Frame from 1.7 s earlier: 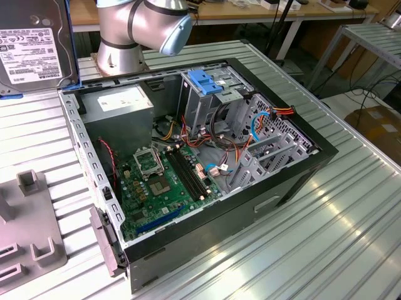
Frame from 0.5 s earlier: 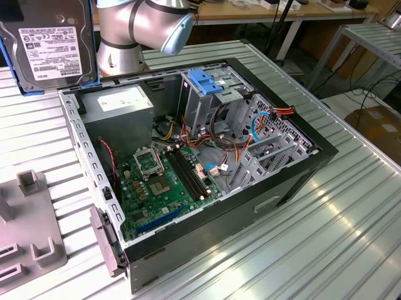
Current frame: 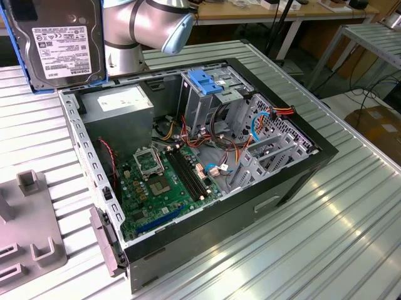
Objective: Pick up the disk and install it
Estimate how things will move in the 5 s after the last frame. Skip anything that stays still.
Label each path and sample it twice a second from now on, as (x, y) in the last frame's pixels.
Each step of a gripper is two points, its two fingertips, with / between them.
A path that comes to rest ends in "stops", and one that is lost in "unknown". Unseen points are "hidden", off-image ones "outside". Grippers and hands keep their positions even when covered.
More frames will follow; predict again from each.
hard disk in blue caddy: (60, 36) (70, 35) (79, 34) (89, 33) (100, 32) (110, 32) (119, 31) (129, 31) (139, 31) (146, 31) (147, 31)
gripper: (29, 12)/(33, 24) (41, 12)/(45, 23) (52, 11)/(57, 22) (63, 10)/(68, 21) (74, 10)/(80, 20) (85, 9)/(91, 20) (97, 9)/(104, 19) (112, 8)/(119, 18) (120, 9)/(127, 19) (127, 10)/(134, 20) (129, 11)/(137, 20)

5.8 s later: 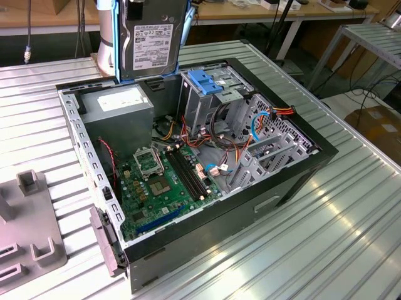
hard disk in blue caddy: (150, 31) (151, 33) (152, 34) (154, 36) (155, 38) (157, 39) (158, 41) (159, 42) (161, 44) (162, 46) (164, 47)
gripper: (129, 11)/(137, 20) (130, 11)/(138, 21) (132, 13)/(139, 23) (133, 15)/(141, 25) (135, 17)/(142, 27) (136, 18)/(144, 28) (137, 20)/(145, 30) (139, 21)/(147, 32) (140, 23)/(148, 33) (142, 24)/(150, 35) (143, 26)/(151, 37)

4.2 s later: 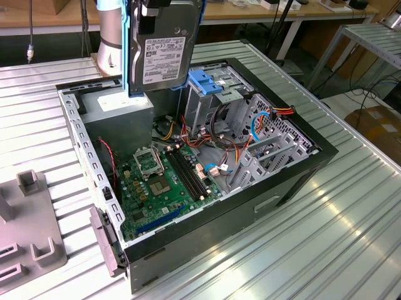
hard disk in blue caddy: (161, 45) (163, 47) (164, 48) (166, 51) (168, 53) (170, 55) (172, 57) (175, 60) (179, 64) (184, 70) (191, 77)
gripper: (141, 23)/(149, 34) (142, 25)/(150, 36) (143, 26)/(152, 37) (145, 28)/(154, 39) (147, 30)/(156, 42) (150, 33)/(159, 44) (152, 35)/(161, 47) (153, 37)/(163, 48) (157, 41)/(167, 53) (163, 48)/(173, 61) (170, 55)/(180, 68)

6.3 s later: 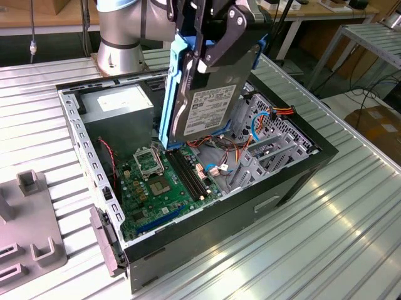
hard disk in blue caddy: (209, 94) (218, 93) (229, 90) (242, 89) (256, 95) (268, 98) (280, 98) (286, 98) (290, 98) (294, 99) (294, 102)
gripper: (186, 72)/(198, 87) (200, 70)/(212, 85) (213, 69)/(225, 82) (229, 67)/(241, 80) (240, 76)/(253, 89) (257, 78)/(270, 91) (272, 78)/(285, 90) (280, 77)/(293, 89) (286, 78)/(298, 90) (288, 79)/(301, 90) (288, 84)/(300, 95)

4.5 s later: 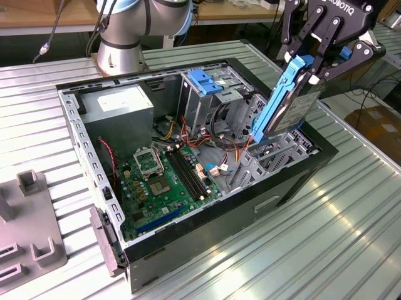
hard disk in blue caddy: (294, 99) (294, 102) (293, 104) (293, 104) (293, 105) (293, 106) (293, 109) (292, 111) (291, 113) (290, 115) (289, 117)
gripper: (288, 79)/(301, 90) (288, 84)/(300, 95) (287, 86)/(298, 97) (287, 86)/(298, 97) (287, 86)/(298, 98) (285, 88)/(297, 100) (286, 91)/(298, 102) (286, 94)/(297, 105) (286, 95)/(297, 106) (285, 97)/(296, 109) (284, 99)/(295, 111)

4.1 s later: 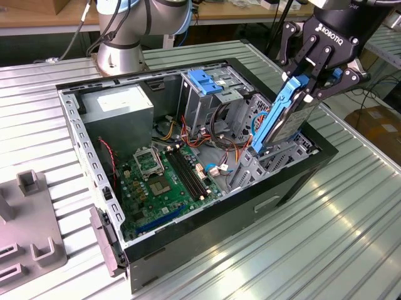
hard disk in blue caddy: (291, 114) (290, 115) (289, 117) (289, 118) (290, 117) (290, 116) (290, 116) (289, 117) (288, 118) (286, 119) (285, 122)
gripper: (286, 95)/(297, 106) (285, 98)/(296, 109) (284, 100)/(295, 111) (284, 100)/(295, 111) (285, 98)/(296, 109) (285, 98)/(296, 109) (284, 99)/(295, 110) (283, 99)/(294, 110) (282, 100)/(294, 111) (281, 103)/(292, 114) (279, 106)/(290, 117)

